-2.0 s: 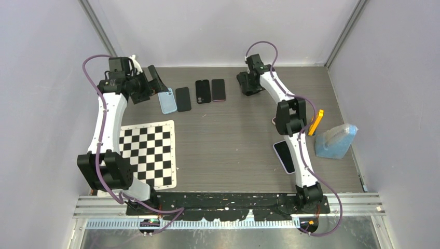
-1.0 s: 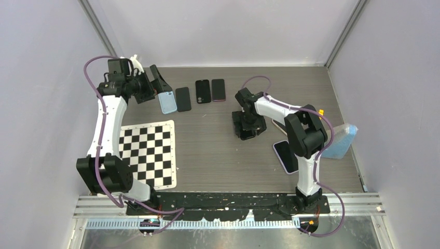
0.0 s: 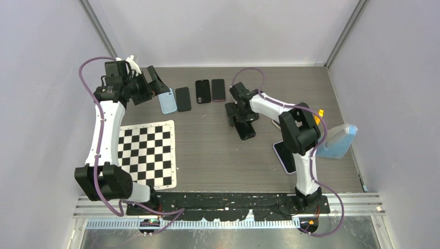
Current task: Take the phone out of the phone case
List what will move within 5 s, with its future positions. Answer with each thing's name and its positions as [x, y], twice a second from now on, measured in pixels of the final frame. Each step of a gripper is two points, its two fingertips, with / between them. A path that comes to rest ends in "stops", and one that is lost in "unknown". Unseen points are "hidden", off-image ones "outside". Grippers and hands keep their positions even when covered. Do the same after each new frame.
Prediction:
black phone: [242, 125] [238, 119] [233, 108] [222, 108] [217, 109] [212, 108] [207, 103] [210, 101] [207, 99] [204, 97] [203, 91]
black phone case: [242, 125] [238, 119] [233, 108] [222, 108] [217, 109] [212, 108] [207, 103] [210, 101] [207, 99] [204, 97] [203, 91]
robot's left gripper: [152, 97]/[168, 89] [154, 98]/[170, 90] [174, 96]/[188, 90] [196, 96]/[208, 90] [205, 96]/[212, 90] [209, 93]/[210, 92] [206, 86]/[207, 85] [211, 81]/[212, 82] [210, 80]/[211, 82] [211, 86]/[211, 87] [210, 90]/[211, 90]
robot's right gripper: [233, 126]/[250, 122] [235, 125]/[249, 122] [226, 105]/[241, 106] [214, 103]/[226, 103] [209, 104]/[221, 103] [206, 105]/[220, 104] [217, 95]/[228, 93] [211, 104]/[216, 101] [209, 104]/[210, 104] [205, 100]/[206, 99] [205, 101]/[206, 101]

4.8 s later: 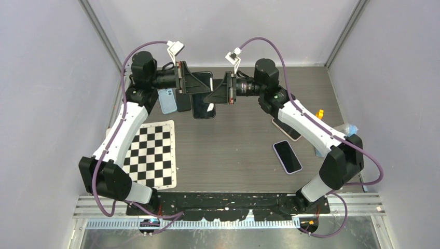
black phone: [203, 95] [203, 86] [202, 76] [200, 71] [198, 66] [197, 65] [197, 65] [200, 70] [200, 76] [198, 85] [197, 91]
black phone case: [203, 95] [203, 86] [202, 76] [200, 71] [198, 66] [197, 65] [197, 65] [200, 70] [200, 76] [198, 85] [197, 91]
robot's left gripper: [211, 89]/[211, 89] [211, 89]/[211, 89] [206, 71]/[206, 70] [199, 59]/[199, 58] [196, 59]/[196, 58] [195, 60]/[195, 58] [197, 59]/[196, 57] [200, 64]/[200, 62] [198, 66]/[197, 64] [202, 73]/[203, 73] [203, 82]/[203, 83]
robot's right gripper: [205, 100]/[205, 99] [205, 102]/[206, 102] [210, 102]/[217, 99] [207, 88]/[210, 90] [205, 85]/[205, 86] [205, 83]/[205, 83] [203, 85]/[203, 84] [203, 96]/[203, 96] [213, 106]/[221, 97] [219, 105]/[222, 97] [214, 111]/[214, 105]

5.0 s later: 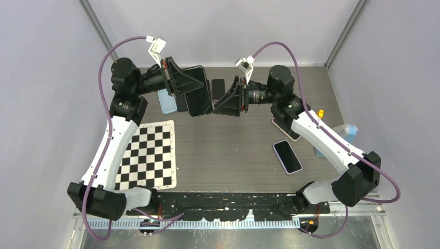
black phone: [197, 91] [197, 90] [198, 91] [202, 100] [202, 100] [202, 96] [197, 85] [196, 81] stops
black phone case: [197, 91] [197, 90] [198, 91] [202, 100] [202, 100] [202, 96] [197, 85] [196, 81] stops
robot's left gripper: [203, 82]/[203, 82] [204, 82]/[204, 82] [207, 83]/[207, 83] [212, 93]/[212, 92] [213, 92]/[213, 90] [209, 90]/[208, 88] [201, 76]/[201, 74] [199, 77]/[198, 74] [198, 78]/[197, 76] [197, 76]/[196, 74] [201, 74]/[200, 72]
robot's right gripper: [214, 111]/[214, 105] [210, 111]/[210, 109] [211, 113]/[211, 113] [212, 123]/[212, 122] [212, 121]/[212, 120] [219, 115]/[222, 109] [214, 96]/[220, 91] [203, 83]/[203, 83] [201, 91]/[201, 92] [208, 93]/[208, 93] [209, 96]/[214, 100]

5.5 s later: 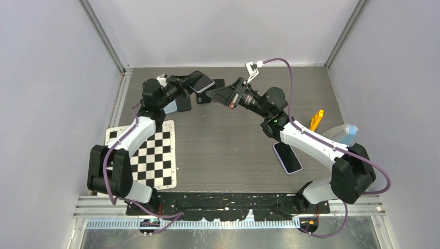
black phone: [199, 82] [199, 83] [197, 80] [196, 76] [198, 72] [197, 72] [204, 61] [204, 60] [205, 63] [205, 69] [213, 77]
black phone case: [199, 82] [199, 83] [197, 80] [196, 76] [198, 72] [197, 72] [204, 61] [204, 60] [205, 63] [205, 69] [210, 78]
robot's left gripper: [201, 76]/[200, 74] [202, 77]/[201, 75] [200, 76]/[199, 74] [197, 70]/[196, 68] [203, 63]/[203, 61] [196, 76]/[199, 69] [191, 82]/[194, 75] [198, 85]/[201, 79] [200, 84]/[202, 79] [201, 89]/[203, 83] [212, 92]/[212, 91]
robot's right gripper: [208, 92]/[208, 92] [208, 86]/[209, 87] [209, 83]/[211, 85] [208, 79]/[210, 83] [202, 79]/[203, 81] [201, 81]/[201, 82] [208, 69]/[208, 70] [209, 67]/[208, 68] [208, 69]/[207, 70] [207, 76]/[207, 77] [211, 87]/[211, 88]

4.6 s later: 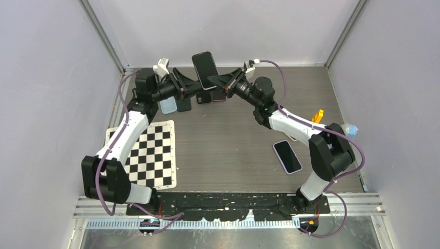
black phone: [206, 70] [219, 77] [251, 74] [262, 84] [261, 93] [261, 97] stops
black phone case: [206, 70] [213, 79] [226, 81] [239, 92] [244, 97] stops
robot's left gripper: [202, 89]/[204, 85] [213, 92]/[213, 91] [225, 93]/[225, 93] [242, 106]/[242, 106] [237, 104]/[245, 98] [231, 107]/[241, 101] [224, 114]/[235, 109] [216, 115]/[228, 111] [208, 124]/[220, 121] [207, 123]/[219, 119] [206, 121]/[217, 117]
robot's right gripper: [207, 79]/[208, 80] [215, 90]/[215, 91] [252, 81]/[252, 82] [259, 97]/[260, 99] [261, 97]/[262, 98] [261, 105]/[265, 109] [261, 107]/[275, 115] [276, 115]/[291, 123] [289, 137]/[307, 149] [287, 139]/[303, 152] [281, 141]/[294, 155]

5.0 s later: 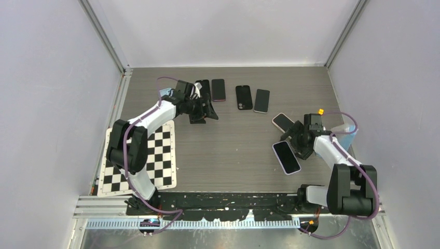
phone in lilac case: [287, 158] [274, 168] [268, 171] [264, 171] [263, 171] [257, 172] [247, 157] [238, 144] [237, 141] [229, 128] [217, 117]
robot's left gripper: [206, 121]/[217, 117] [205, 124]/[216, 119] [203, 129]/[214, 124] [202, 128]/[214, 123] [201, 127]/[212, 123] [198, 125]/[209, 120] [195, 123]/[207, 118] [193, 123]/[205, 118] [192, 122]/[203, 117] [199, 114]/[209, 110] [201, 106]/[210, 102]
robot's right gripper: [281, 141]/[295, 155] [269, 156]/[285, 169] [259, 163]/[279, 167] [253, 165]/[272, 165] [250, 166]/[269, 163] [248, 166]/[262, 162] [228, 138]/[247, 137] [229, 145]/[247, 143] [232, 145]/[247, 142] [219, 124]/[234, 122] [206, 117]/[220, 114]

